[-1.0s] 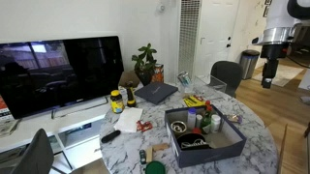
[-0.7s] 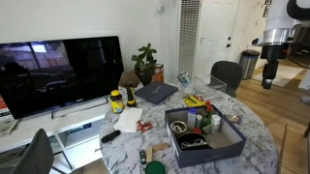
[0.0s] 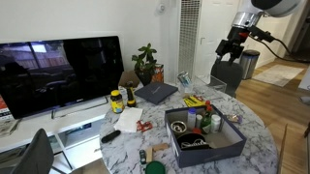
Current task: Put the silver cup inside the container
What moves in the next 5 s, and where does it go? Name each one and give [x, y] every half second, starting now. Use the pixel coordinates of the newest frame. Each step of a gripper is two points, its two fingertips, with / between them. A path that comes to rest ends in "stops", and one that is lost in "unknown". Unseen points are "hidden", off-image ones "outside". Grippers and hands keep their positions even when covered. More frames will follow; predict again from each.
gripper: [228, 66]/[217, 65] [212, 49]/[200, 46] [211, 47]/[198, 44] [207, 53]/[194, 53] [201, 60]/[188, 63] [200, 61]/[187, 64] [198, 71]/[186, 71] [191, 71]/[181, 69] [190, 72]/[182, 70] [191, 74]/[185, 73] [188, 74]/[187, 73]

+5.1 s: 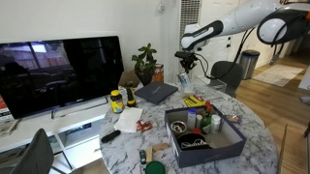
silver cup: [184, 79] [194, 76] [204, 72] [210, 70] [211, 71] [210, 76] [210, 77] [208, 78] [205, 79] [206, 81] [206, 83]
gripper: [188, 73]/[187, 73] [189, 59]/[187, 58] [202, 52]/[201, 51] [219, 66]/[217, 65] [216, 65]/[215, 64] [215, 71]/[214, 70] [214, 73]/[213, 72] [212, 74]/[211, 73] [209, 76]/[209, 75] stops

